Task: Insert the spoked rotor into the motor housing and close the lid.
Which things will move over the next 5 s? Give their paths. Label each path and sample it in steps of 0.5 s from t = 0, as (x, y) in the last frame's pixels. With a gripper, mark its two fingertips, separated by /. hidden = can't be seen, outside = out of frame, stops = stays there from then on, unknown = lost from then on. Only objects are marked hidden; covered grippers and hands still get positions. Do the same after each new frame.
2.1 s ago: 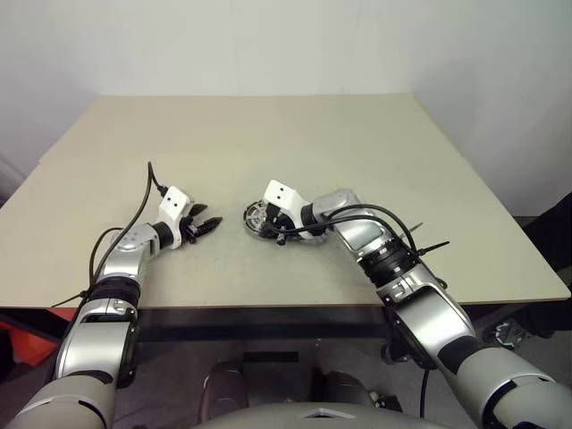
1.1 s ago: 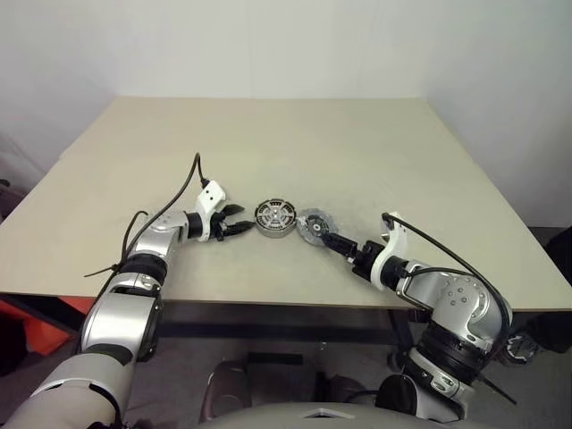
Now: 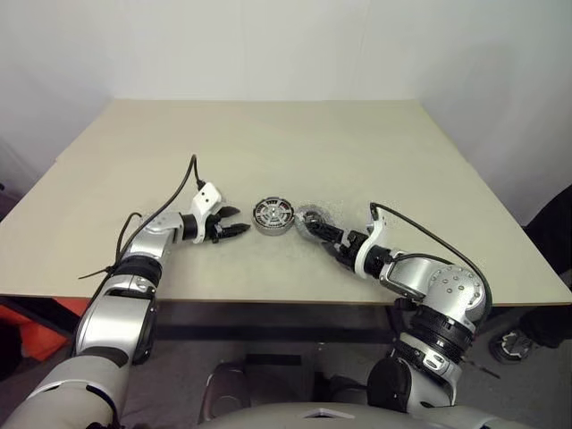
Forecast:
grey round lid: (314, 223) (314, 223) (314, 221) (316, 220) (316, 214) (316, 209) (307, 201) (294, 192) (272, 201) stops
round metal motor housing: (273, 216) (273, 217) (273, 217) (274, 216) (278, 211) (280, 206) (277, 206) (274, 205) (272, 206) stops
spoked rotor: (273, 212) (273, 212) (273, 212) (274, 211) (278, 206) (280, 202) (277, 201) (274, 201) hidden hidden hidden
right gripper: (305, 224)/(321, 243) (305, 224)/(321, 243) (305, 224)/(320, 243) (307, 223)/(320, 241) (307, 205)/(316, 224) (309, 200)/(317, 218) (297, 189)/(304, 205) (282, 177)/(287, 190) (265, 177)/(270, 189) (269, 196)/(287, 196) (257, 209)/(276, 202)

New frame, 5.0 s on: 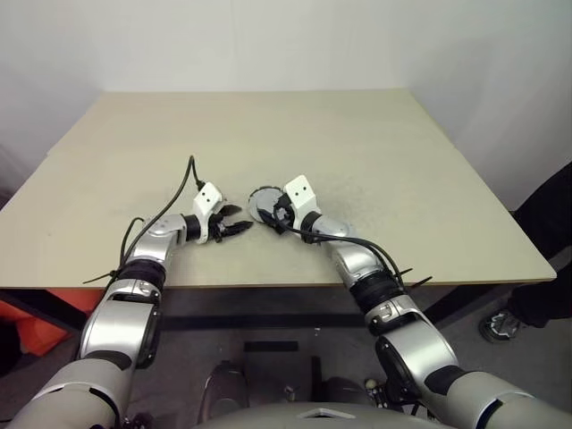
grey round lid: (268, 202) (272, 199) (272, 197) (273, 197) (273, 197) (273, 196) (274, 197) (275, 196) stops
left gripper: (254, 223)/(242, 208) (249, 223)/(239, 210) (249, 225)/(238, 211) (249, 228)/(238, 214) (249, 229)/(238, 214) (249, 230)/(238, 216) (251, 227)/(240, 214) (262, 186)/(257, 189) (260, 198)/(256, 199) stops
right gripper: (257, 209)/(276, 202) (261, 206)/(279, 198) (261, 197)/(278, 189) (262, 198)/(278, 189) (261, 197)/(278, 189) (263, 196)/(278, 188) (263, 197)/(278, 188) (264, 197)/(278, 188) (265, 198)/(279, 189) (265, 198)/(280, 189) (282, 198)/(292, 193)

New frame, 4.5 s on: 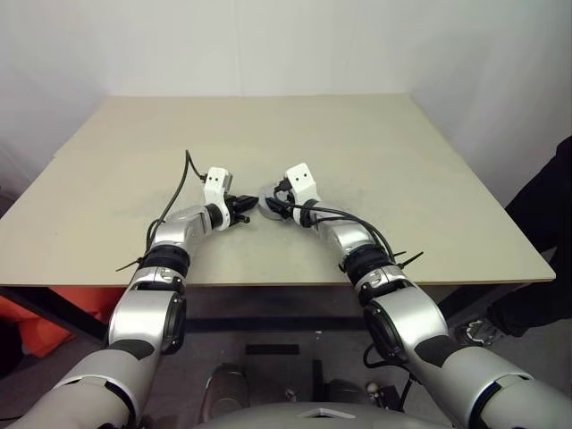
grey round lid: (278, 198) (279, 198) (280, 198) (281, 198) (277, 198) (272, 196) (274, 188) (277, 173) (257, 178) stops
round metal motor housing: (278, 203) (279, 204) (280, 204) (281, 205) (277, 204) (272, 201) (274, 194) (277, 178) (257, 181) stops
left gripper: (259, 198)/(255, 200) (261, 197)/(257, 200) (264, 197)/(259, 200) (265, 197)/(261, 199) (262, 196)/(257, 199) (256, 195)/(253, 199) (251, 191)/(248, 195) (234, 180)/(231, 186) (218, 179)/(216, 188) (234, 195)/(236, 208) (237, 178)/(239, 201)
right gripper: (265, 198)/(280, 189) (282, 198)/(292, 193) (299, 197)/(305, 198) (310, 197)/(313, 202) (280, 196)/(292, 209) (269, 189)/(280, 207) (259, 187)/(271, 202) (264, 171)/(275, 188) (242, 180)/(258, 195) stops

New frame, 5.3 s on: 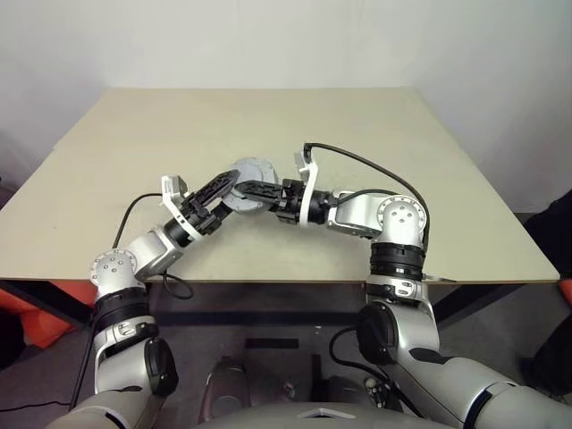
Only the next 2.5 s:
grey round lid: (250, 184) (250, 185) (182, 188) (134, 197) (135, 201) (140, 199)
round metal motor housing: (250, 187) (250, 188) (183, 193) (135, 203) (136, 206) (141, 205)
left gripper: (239, 171)/(238, 198) (240, 173)/(239, 198) (172, 179)/(175, 199) (120, 183)/(130, 206) (136, 167)/(127, 181) (194, 173)/(166, 166)
right gripper: (234, 187)/(252, 199) (233, 185)/(252, 198) (249, 186)/(259, 195) (255, 186)/(260, 193) (275, 183)/(293, 180) (320, 188)/(349, 173)

